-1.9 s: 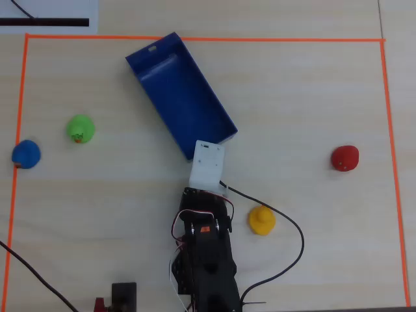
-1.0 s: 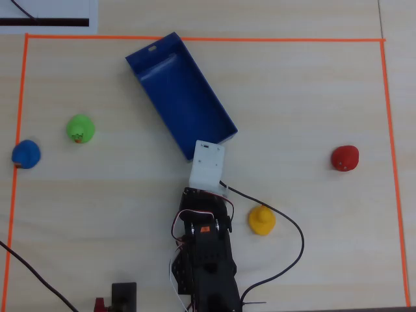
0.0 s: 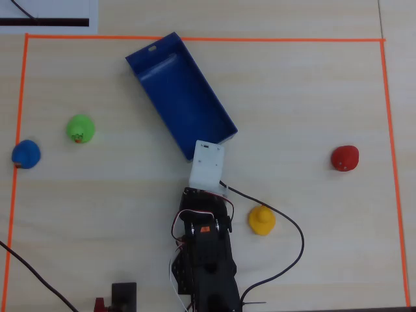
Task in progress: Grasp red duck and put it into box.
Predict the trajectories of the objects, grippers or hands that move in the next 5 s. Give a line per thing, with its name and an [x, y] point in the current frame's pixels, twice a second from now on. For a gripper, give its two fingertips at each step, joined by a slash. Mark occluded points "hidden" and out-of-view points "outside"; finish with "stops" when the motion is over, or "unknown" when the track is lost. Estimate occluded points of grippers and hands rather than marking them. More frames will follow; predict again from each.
gripper: [200, 192]/[200, 192] [200, 192]/[200, 192] [201, 192]/[201, 192] [235, 159]/[227, 153] [315, 135]/[284, 102] [381, 142]/[357, 98] [402, 155]/[383, 113] [396, 158]/[378, 119] [383, 167]/[365, 131] [365, 170]/[347, 136] [356, 171]/[338, 138]

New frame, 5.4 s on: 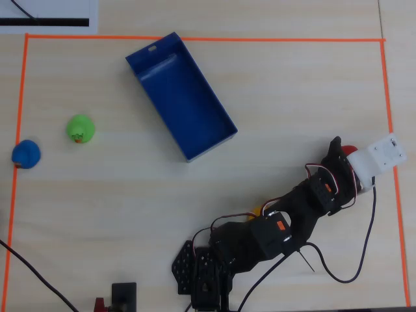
red duck: [345, 158] hidden hidden [306, 123] [206, 97] [169, 97] [175, 87] [175, 95] [175, 102] stops
gripper: [357, 168]/[342, 140] [356, 164]/[353, 160] [357, 163]/[355, 160] [337, 122]/[336, 118] [197, 101]/[194, 98] [176, 90]/[174, 87] [187, 87]/[185, 84] [203, 94]/[186, 76] [236, 111]/[236, 111] [229, 144]/[229, 144] [218, 166]/[218, 166]

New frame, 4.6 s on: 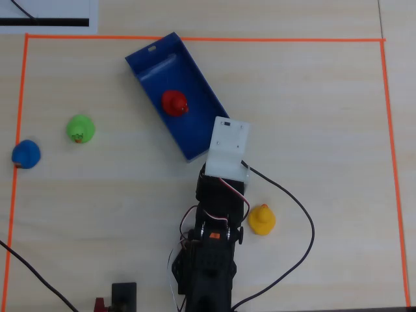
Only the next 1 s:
gripper: [226, 147]/[226, 147] [217, 173]/[217, 173] [218, 195]/[218, 195]

